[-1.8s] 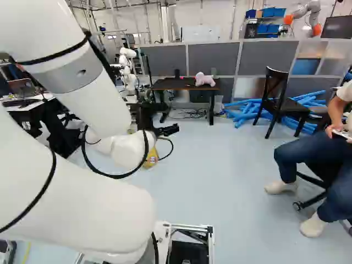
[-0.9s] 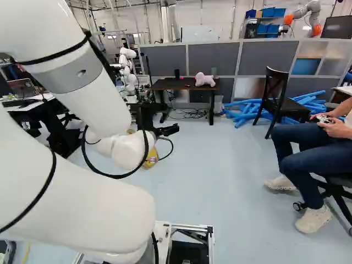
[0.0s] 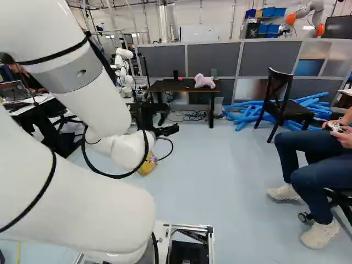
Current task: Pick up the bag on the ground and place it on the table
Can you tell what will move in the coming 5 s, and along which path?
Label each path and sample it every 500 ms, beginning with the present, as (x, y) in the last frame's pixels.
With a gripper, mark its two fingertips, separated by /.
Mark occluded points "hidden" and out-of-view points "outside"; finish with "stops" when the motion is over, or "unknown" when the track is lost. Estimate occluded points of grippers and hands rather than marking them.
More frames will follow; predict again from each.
brown bag with yellow print: (144, 160) (145, 164) (150, 167) (157, 173) (163, 180) (167, 187) (166, 193) stops
robot's right gripper: (152, 125)/(176, 125) (152, 125)/(176, 125) (152, 125)/(176, 125) (152, 125)/(176, 125) (152, 125)/(176, 125) (152, 125)/(176, 125) (153, 124)/(177, 124) (154, 121)/(177, 122) (154, 121)/(176, 121) (153, 126)/(174, 126) (151, 132)/(170, 131)

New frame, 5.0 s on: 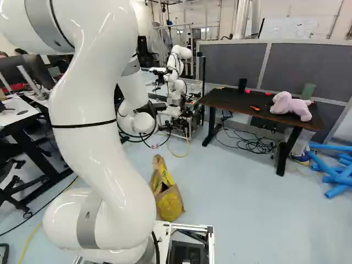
robot's right gripper: (151, 132)/(170, 131) (148, 138)/(167, 136) (146, 143)/(164, 141) (145, 149)/(162, 146) (146, 155)/(163, 152) (147, 162)/(164, 159) (149, 168)/(166, 165) (151, 172)/(168, 168) (152, 176)/(168, 169) (153, 179)/(168, 172) (154, 182)/(169, 175)

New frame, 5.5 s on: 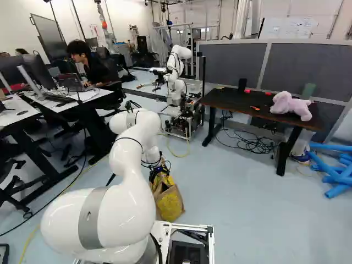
robot's right gripper: (154, 184)/(169, 177) (160, 183)/(164, 181) (162, 182)/(162, 182) (161, 179)/(162, 179) (161, 177)/(161, 177) (159, 177)/(160, 177) (157, 179)/(158, 179) (156, 178)/(157, 178) (157, 179)/(158, 179) (158, 178)/(159, 178) (159, 173)/(160, 172)

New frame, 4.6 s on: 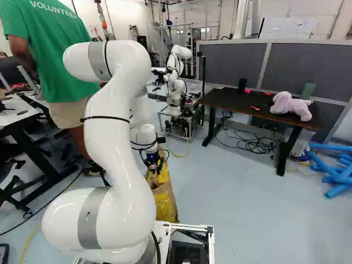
brown bag with yellow print: (160, 194) (162, 191) (161, 187) (159, 184) (158, 180) (156, 177) (155, 174) (154, 172) (153, 169) (152, 167) (151, 164)
robot's right gripper: (158, 177)/(159, 177) (159, 172)/(160, 172) (160, 167)/(161, 167) (159, 164)/(160, 164) (158, 160)/(159, 160) (156, 157)/(157, 157) (156, 153)/(157, 153) (158, 147)/(159, 147) (158, 144)/(159, 144) (157, 141)/(158, 141) (157, 137)/(158, 137)

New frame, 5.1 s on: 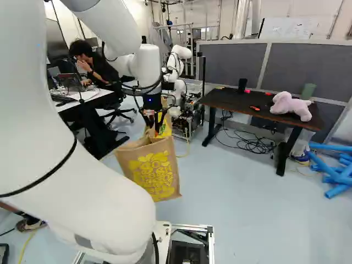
brown bag with yellow print: (151, 163) (150, 159) (153, 153) (158, 147) (156, 144) (154, 140) stops
robot's right gripper: (157, 136)/(158, 136) (157, 132)/(158, 132) (161, 126)/(162, 126) (165, 119)/(166, 119) (164, 113)/(166, 112) stops

